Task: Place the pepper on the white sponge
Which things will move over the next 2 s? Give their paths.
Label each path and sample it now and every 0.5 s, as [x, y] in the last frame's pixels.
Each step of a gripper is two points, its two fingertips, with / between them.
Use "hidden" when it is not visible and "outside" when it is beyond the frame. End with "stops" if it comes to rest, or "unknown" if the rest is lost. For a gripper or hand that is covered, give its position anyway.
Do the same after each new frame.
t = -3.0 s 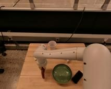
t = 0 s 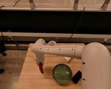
dark red chili pepper: [41, 68] [40, 65] [39, 61] [39, 58] [39, 56]
robot's right gripper: [41, 66]/[40, 66] [40, 64]/[39, 64] [38, 60]/[37, 60] [38, 57]/[38, 57] [40, 55]/[35, 56]

